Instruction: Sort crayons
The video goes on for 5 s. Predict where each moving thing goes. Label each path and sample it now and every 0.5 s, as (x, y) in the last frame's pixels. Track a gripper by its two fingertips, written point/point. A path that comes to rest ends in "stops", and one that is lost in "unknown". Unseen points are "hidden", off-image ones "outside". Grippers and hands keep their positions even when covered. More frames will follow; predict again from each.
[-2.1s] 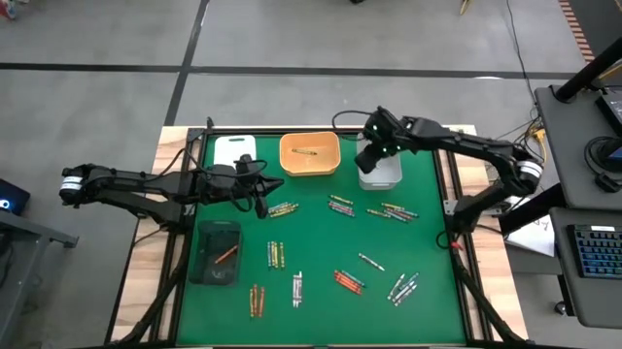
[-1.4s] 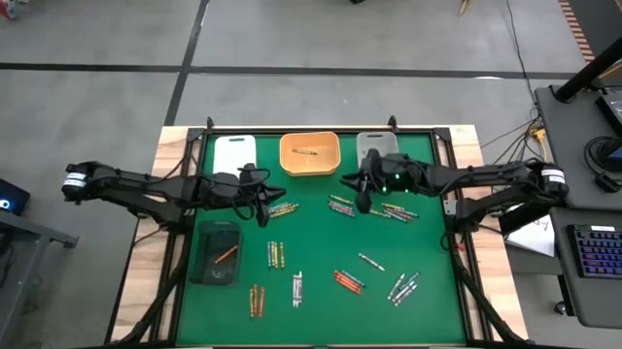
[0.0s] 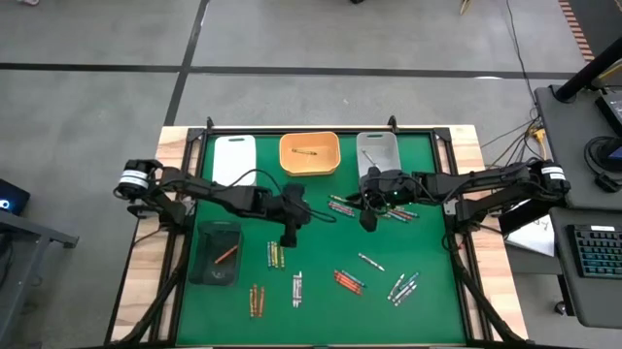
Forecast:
robot's left gripper: (311, 219)/(311, 219) (327, 201)/(327, 201) (323, 185)/(323, 185) (325, 192)/(325, 192) (335, 204)/(335, 204) (333, 210)/(333, 210) (336, 212)/(336, 215) (337, 211)/(337, 217) (337, 209)/(337, 215) (336, 211)/(336, 216) (336, 215)/(336, 219)
robot's right gripper: (345, 203)/(346, 200) (344, 174)/(345, 171) (346, 168)/(348, 165) (351, 172)/(352, 169) (351, 172)/(352, 169) (362, 183)/(363, 180) stops

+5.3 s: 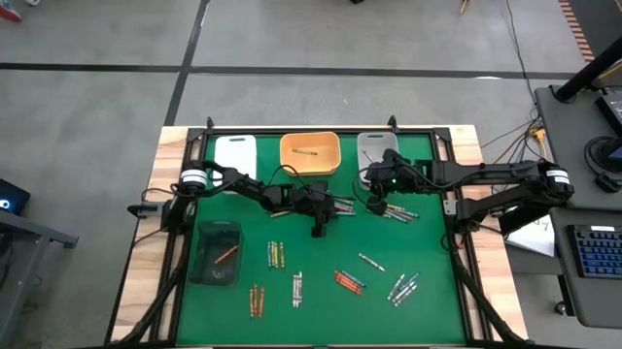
teal crayon: (343, 213) (343, 215) (331, 203) (286, 184) (238, 177) (234, 175) (229, 173) stops
robot's left gripper: (336, 215)/(336, 220) (336, 217)/(336, 217) (327, 205)/(327, 205) (276, 167)/(276, 167) (227, 152)/(227, 152) (229, 156)/(229, 156) (228, 153)/(230, 154) (238, 149)/(241, 152) (308, 167)/(310, 171) (312, 211)/(312, 213) (264, 203)/(263, 206)

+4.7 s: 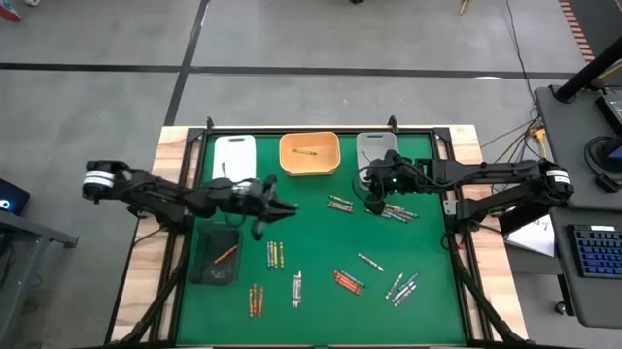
robot's left gripper: (294, 210)/(294, 213) (256, 196)/(255, 198) (257, 186)/(258, 188) (238, 182)/(239, 184) (236, 176)/(237, 178) stops
robot's right gripper: (362, 184)/(364, 181) (361, 190)/(362, 188) (372, 210)/(373, 208) (385, 213)/(387, 211) (373, 210)/(374, 207) (372, 217)/(372, 213) (370, 214)/(370, 208) (370, 215)/(370, 210) (369, 214)/(369, 214) (357, 210)/(357, 210) (318, 185)/(318, 184)

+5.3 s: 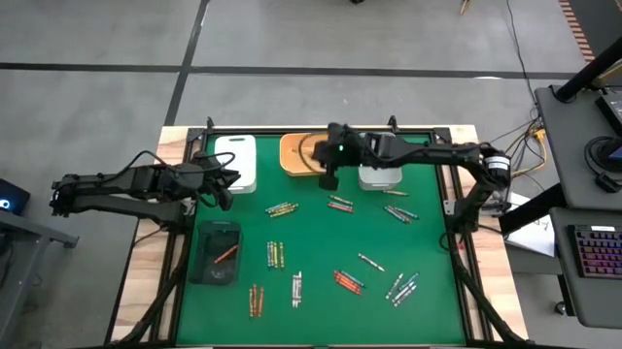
robot's left gripper: (239, 174)/(240, 175) (241, 174)/(242, 176) (242, 174)/(243, 176) (242, 174)/(243, 176) (242, 175)/(243, 177) (251, 181)/(253, 183) (264, 203)/(265, 205) (276, 226)/(276, 229) (285, 235)/(286, 237) (282, 230)/(283, 233) (274, 221)/(275, 224)
robot's right gripper: (313, 155)/(313, 155) (322, 140)/(322, 139) (323, 143)/(323, 142) (312, 135)/(312, 135) (310, 144)/(312, 140) (319, 158)/(321, 153) (347, 207)/(348, 203) (374, 236)/(375, 232) (383, 245)/(385, 243) (374, 260)/(375, 257) (371, 262)/(373, 258)

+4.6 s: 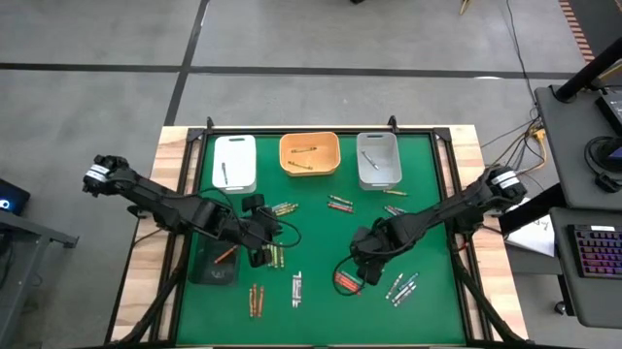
pale purple crayon: (371, 262) (371, 262) (371, 262) (371, 262) (372, 262) (359, 233) hidden (378, 148) (378, 155) stops
robot's left gripper: (281, 228)/(282, 231) (274, 220)/(274, 223) (272, 211)/(272, 214) (272, 211)/(272, 214) (273, 211)/(274, 214) (273, 205)/(273, 208) (269, 191)/(270, 194) (268, 181)/(269, 184) (267, 179)/(269, 182) (270, 189)/(271, 191) (277, 205)/(278, 207)
robot's right gripper: (372, 261)/(374, 258) (370, 261)/(372, 258) (366, 263)/(368, 260) (362, 260)/(364, 257) (363, 259)/(363, 258) (346, 228)/(346, 228) (353, 154)/(353, 154) (371, 142)/(371, 142) (371, 149)/(372, 148) (369, 146)/(371, 145) (359, 153)/(361, 151)

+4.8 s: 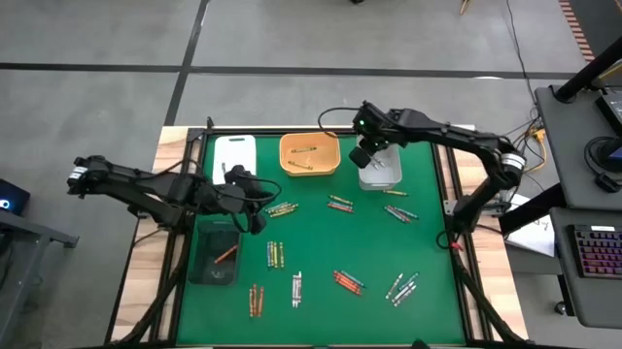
robot's left gripper: (273, 196)/(274, 199) (280, 225)/(282, 227) (282, 247)/(284, 248) (284, 253)/(286, 255) (280, 251)/(282, 252) (278, 248)/(284, 251) (279, 248)/(285, 252) (283, 249)/(285, 250) (288, 246)/(288, 246) (298, 209)/(298, 209) (310, 192)/(310, 192)
robot's right gripper: (363, 146)/(365, 144) (356, 167)/(357, 164) (355, 171)/(356, 168) (352, 170)/(354, 168) (353, 171)/(354, 168) (353, 173)/(354, 170) (352, 173)/(353, 170) (352, 173)/(353, 170) (353, 173)/(354, 171) (336, 195)/(336, 192) (318, 193)/(317, 190)

